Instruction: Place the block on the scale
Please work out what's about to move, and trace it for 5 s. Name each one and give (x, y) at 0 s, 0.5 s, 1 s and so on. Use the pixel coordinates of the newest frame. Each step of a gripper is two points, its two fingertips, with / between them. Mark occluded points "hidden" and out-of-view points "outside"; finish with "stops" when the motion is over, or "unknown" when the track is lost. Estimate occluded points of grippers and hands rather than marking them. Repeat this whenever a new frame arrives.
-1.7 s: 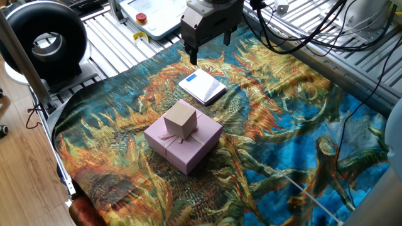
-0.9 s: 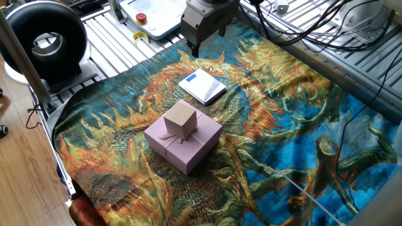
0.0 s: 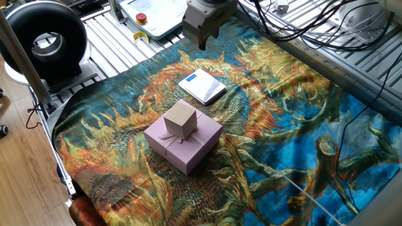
gripper: (208, 42)/(209, 40) (208, 43)/(209, 42) (215, 50)/(217, 49) (211, 53)/(213, 51) (200, 60)/(202, 59) (188, 69)/(190, 68) (181, 78)/(183, 76) (174, 86)/(178, 80) (165, 98)/(181, 80) (166, 105)/(190, 83) (172, 112)/(196, 91)

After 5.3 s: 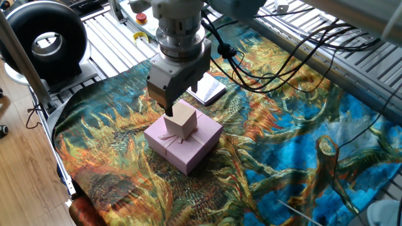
gripper: (171, 112)/(195, 90) (167, 108)/(191, 87) (168, 112)/(190, 90) (167, 115)/(191, 95) (168, 117)/(192, 98) (168, 120)/(192, 100) (167, 121)/(191, 101) (168, 121)/(191, 100) (169, 120)/(192, 99) (169, 120)/(192, 99) (173, 121)/(195, 99)

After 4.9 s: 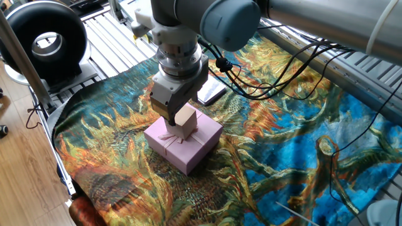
gripper: (173, 121)/(195, 99) (173, 124)/(195, 103) (168, 127)/(191, 106) (169, 126)/(191, 105) (169, 125)/(192, 104) (168, 125)/(191, 104) (167, 128)/(190, 107) (167, 128)/(187, 110) (176, 122)/(182, 117) (178, 120)/(179, 118) (178, 114)/(180, 112)

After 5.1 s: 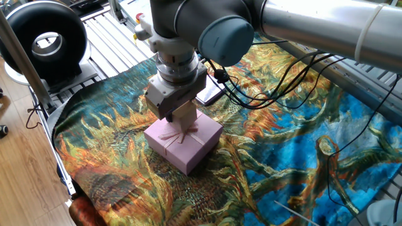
wooden block: (181, 114) (184, 107) (188, 96) (196, 82) (203, 73) (206, 68) (206, 68) (203, 71) (202, 72) (205, 75) (204, 76)
gripper: (178, 112)/(180, 111) (182, 105)/(184, 104) (186, 94)/(189, 93) (192, 84)/(194, 82) (199, 72)/(202, 71) (203, 67)/(205, 66) (202, 67)/(204, 66) (199, 70)/(201, 69) (199, 70)/(201, 70) (202, 74)/(204, 73) (201, 75)/(203, 75)

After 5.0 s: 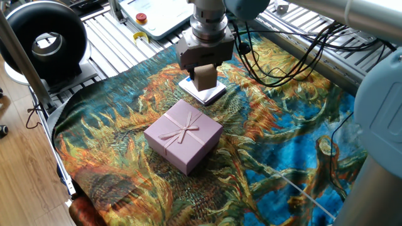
gripper: (201, 76)/(204, 75) (200, 73)/(202, 72) (199, 72)/(201, 71) (199, 69)/(201, 69) (200, 68)/(202, 67) (200, 68)/(202, 68) (198, 71)/(200, 71) (198, 75)/(200, 74) (199, 76)/(200, 75) stops

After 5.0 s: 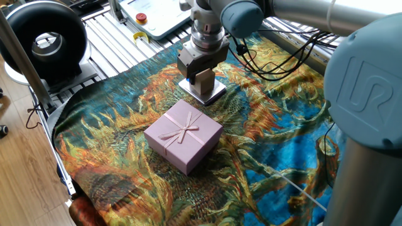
gripper: (198, 79)/(200, 78) (197, 80)/(200, 78) (194, 81)/(204, 76) (193, 81)/(203, 75) (190, 82)/(205, 74) (187, 83)/(206, 71) (188, 80)/(207, 68) (188, 75)/(208, 62) (189, 68)/(204, 59) (192, 63)/(208, 53) (194, 59)/(209, 50)

